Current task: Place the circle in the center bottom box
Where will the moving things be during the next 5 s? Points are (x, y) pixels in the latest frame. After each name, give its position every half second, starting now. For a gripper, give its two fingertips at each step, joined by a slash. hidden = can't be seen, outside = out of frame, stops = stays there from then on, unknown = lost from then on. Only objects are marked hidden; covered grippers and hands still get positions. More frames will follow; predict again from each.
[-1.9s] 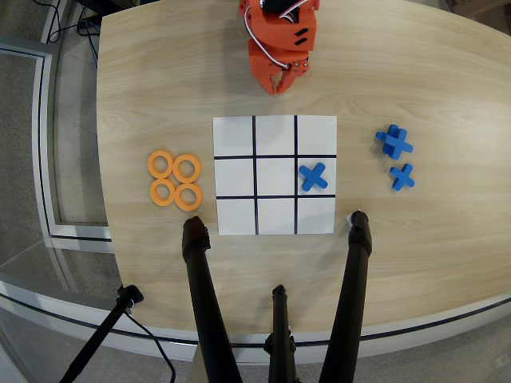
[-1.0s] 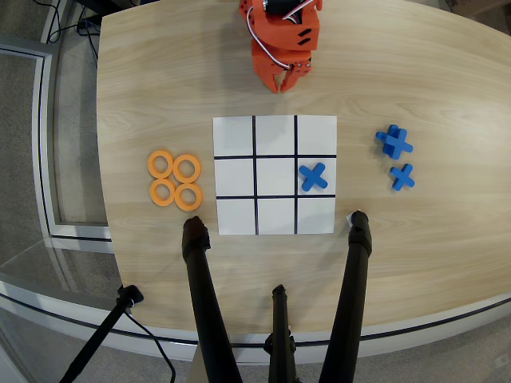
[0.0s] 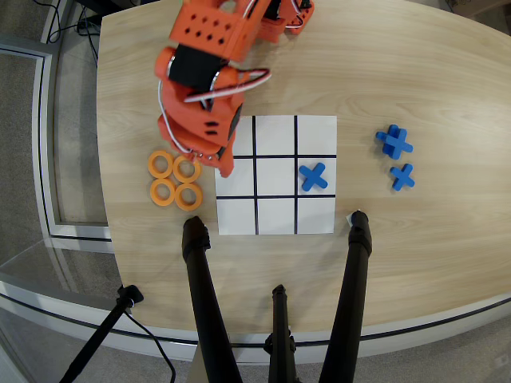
orange ring: (187, 168) (187, 168) (187, 168) (187, 168) (187, 168) (186, 168) (186, 168) (185, 160) (183, 143) hidden hidden
gripper: (197, 160)/(219, 170) (192, 166)/(211, 176) (192, 170)/(211, 179) (188, 167)/(206, 177) (188, 168)/(206, 178) (190, 167)/(208, 176) (191, 164)/(209, 173) (190, 153)/(209, 161) (193, 134)/(211, 142) (202, 113)/(218, 119) (186, 119)/(196, 124)

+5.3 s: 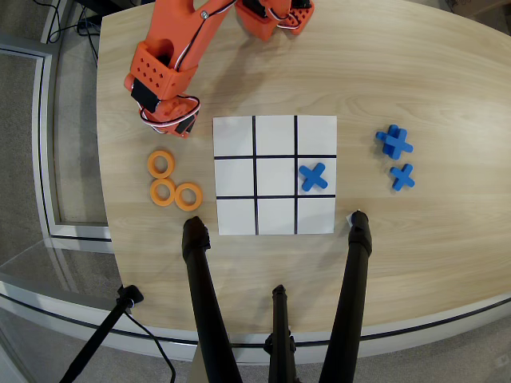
orange ring: hidden hidden (272, 119) (274, 125) (274, 132) (273, 132) hidden (274, 132) stops
gripper: (183, 116)/(187, 118) (182, 106)/(184, 107) (265, 118)/(268, 120) (287, 131)/(290, 132) (284, 134)/(286, 135) (284, 135)/(287, 136) (279, 148)/(296, 156) (266, 84)/(286, 87) (230, 80)/(230, 80) (203, 16)/(203, 16) (204, 13)/(204, 13)

